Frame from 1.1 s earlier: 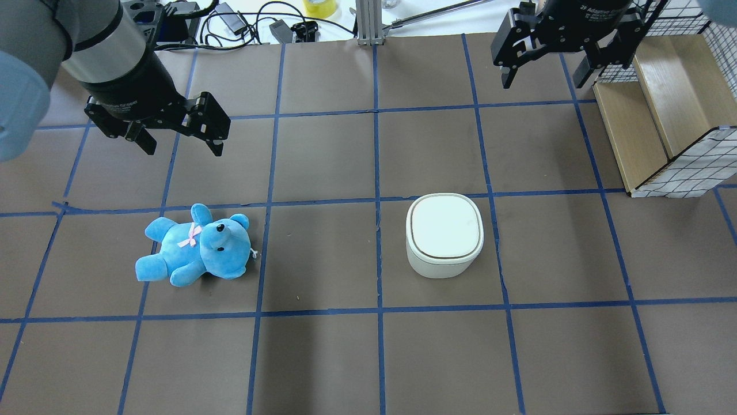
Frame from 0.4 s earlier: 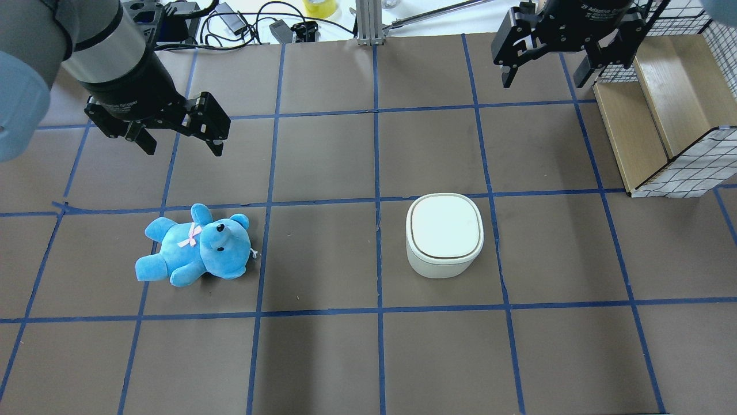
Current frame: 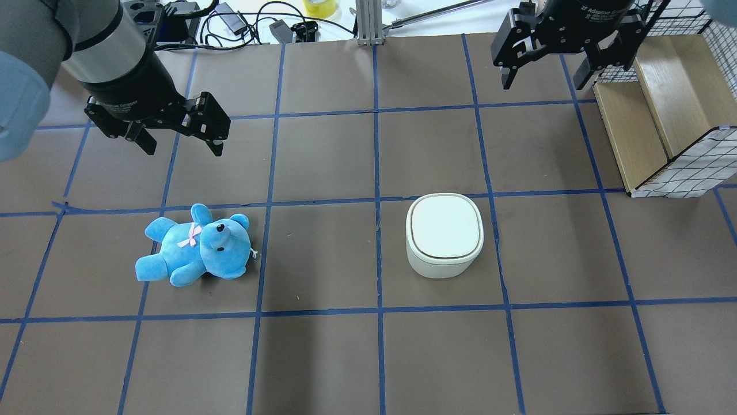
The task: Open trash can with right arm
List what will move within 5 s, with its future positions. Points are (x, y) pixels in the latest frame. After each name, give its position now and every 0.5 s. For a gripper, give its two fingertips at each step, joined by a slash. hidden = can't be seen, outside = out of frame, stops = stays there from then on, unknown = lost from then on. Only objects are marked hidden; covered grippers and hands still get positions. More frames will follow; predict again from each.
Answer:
right gripper: (507, 89)/(577, 88) (505, 89)/(575, 89) (504, 89)/(575, 90) (518, 92)/(561, 93) (533, 97)/(544, 98) (517, 115)/(524, 115) (492, 142)/(498, 142) (471, 179)/(475, 179) (465, 205)/(470, 205) (462, 221)/(466, 221) (455, 215)/(474, 214)

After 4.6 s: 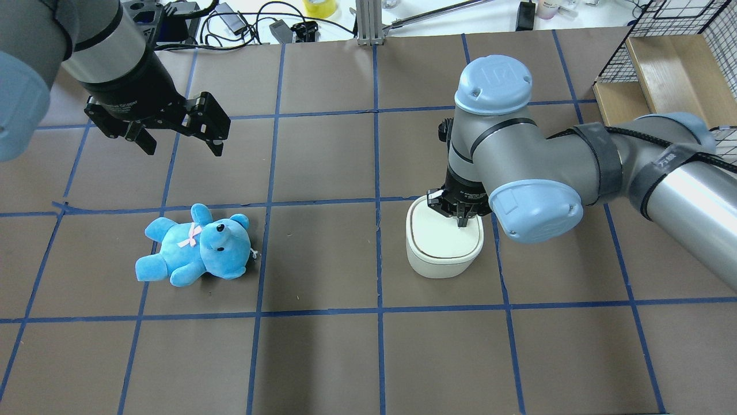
right gripper: (461, 226)/(465, 226) (453, 210)/(477, 210) (445, 195)/(489, 194) (440, 175)/(502, 173) (452, 131)/(526, 129) (455, 126)/(530, 124) (473, 117)/(548, 115) (488, 111)/(562, 108) stops

